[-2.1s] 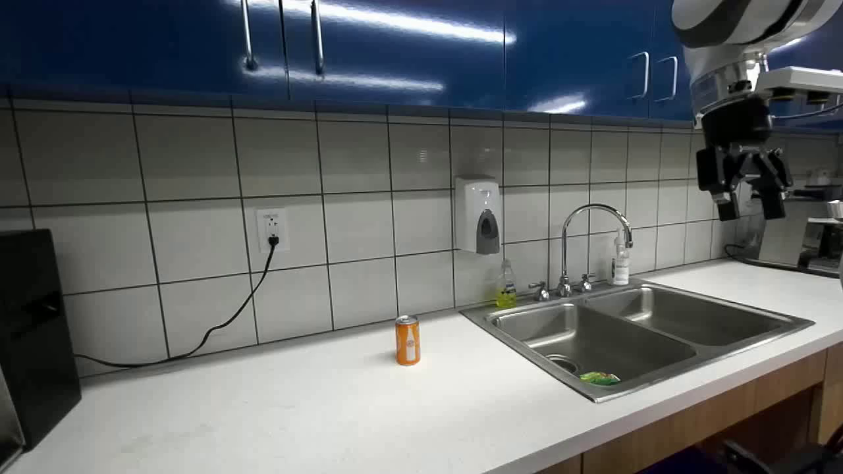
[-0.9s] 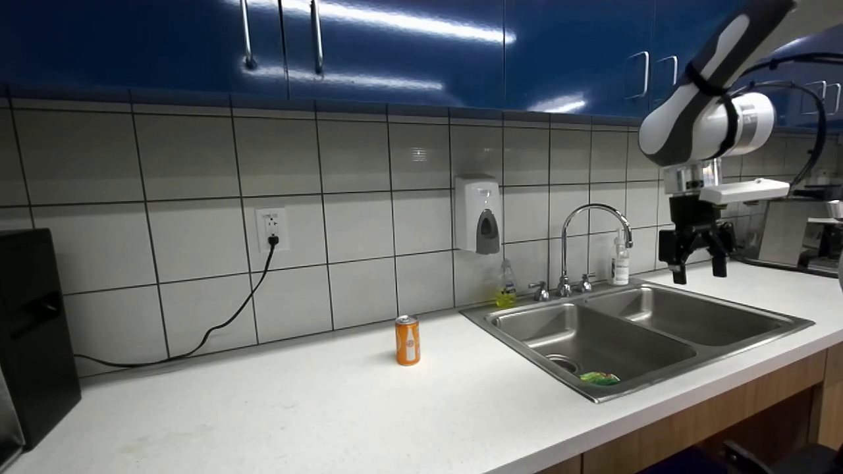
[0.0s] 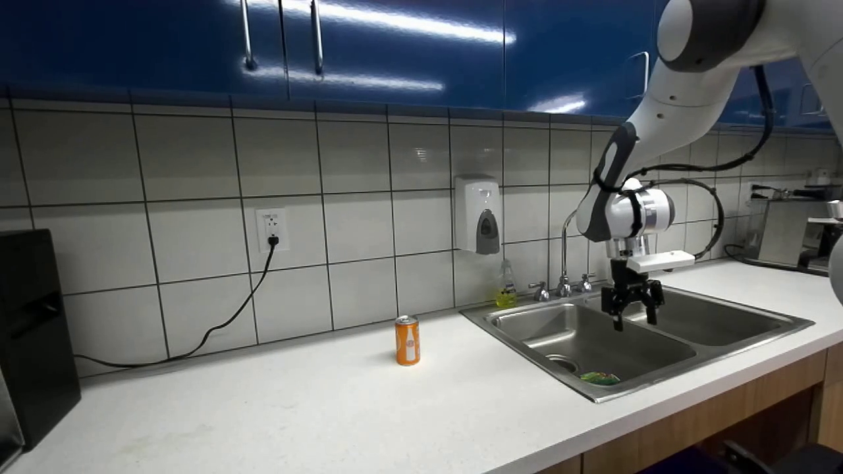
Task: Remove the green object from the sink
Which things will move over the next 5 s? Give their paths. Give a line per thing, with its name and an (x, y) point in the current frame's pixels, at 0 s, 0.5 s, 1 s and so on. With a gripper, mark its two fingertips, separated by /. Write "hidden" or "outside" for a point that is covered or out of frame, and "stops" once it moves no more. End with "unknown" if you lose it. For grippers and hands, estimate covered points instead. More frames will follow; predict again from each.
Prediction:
gripper: (651, 323)/(622, 330) (633, 345)/(607, 353) (625, 353)/(600, 362) (625, 353)/(599, 362) (622, 364)/(596, 373) (617, 366)/(592, 375) (616, 367)/(589, 375) (611, 369)/(577, 371) (614, 372)/(578, 368) (619, 373)/(585, 365) (610, 374)/(579, 365)

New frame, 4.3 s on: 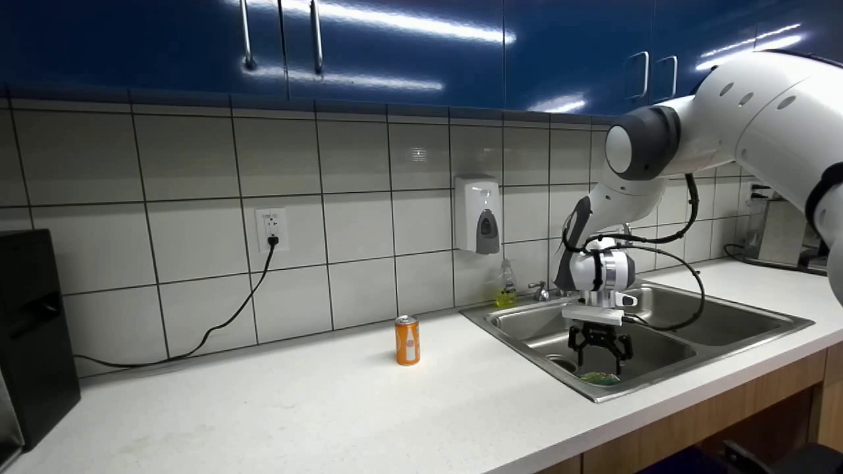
green snack bar packet: (599, 381) (599, 381) (599, 381) (599, 381) (599, 381) (598, 379) (591, 369) (584, 360) (584, 352) (591, 346) (597, 341)
gripper: (619, 373)/(583, 366) (615, 374)/(582, 365) (606, 378)/(576, 369) (606, 382)/(576, 372) (606, 385)/(578, 375) (598, 387)/(585, 383) (597, 387)/(585, 382) (588, 369)/(576, 364) (590, 354)/(576, 350) (599, 343)/(584, 342) (603, 343)/(588, 344)

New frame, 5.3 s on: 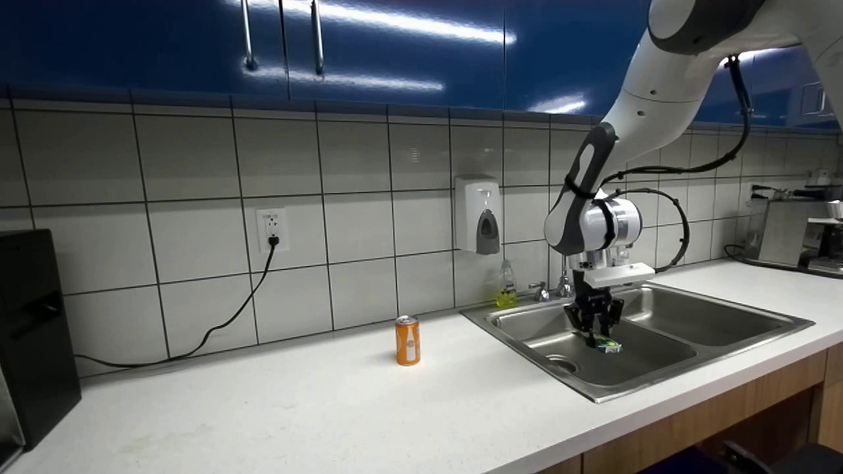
green snack bar packet: (599, 342) (591, 343) (558, 348) (536, 361) (524, 373) (512, 384) stops
gripper: (605, 343)/(592, 346) (596, 342)/(587, 348) (564, 346)/(561, 355) (539, 359)/(539, 368) (521, 371)/(522, 381) (515, 382)/(515, 392) (515, 379)/(516, 394) (515, 369)/(517, 393) (514, 359)/(515, 382) (516, 349)/(517, 372) (528, 345)/(519, 365)

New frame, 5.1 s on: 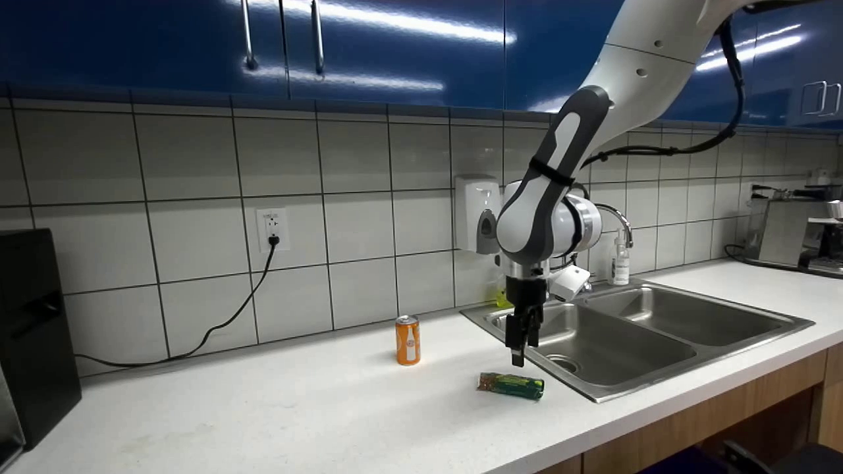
gripper: (530, 345)/(519, 364) (540, 344)/(514, 356) (546, 344)/(513, 351) (555, 350)/(521, 359) (563, 352)/(529, 363) (568, 353)/(536, 367) (593, 364)/(565, 381) (592, 351)/(564, 368) (585, 335)/(558, 351) stops

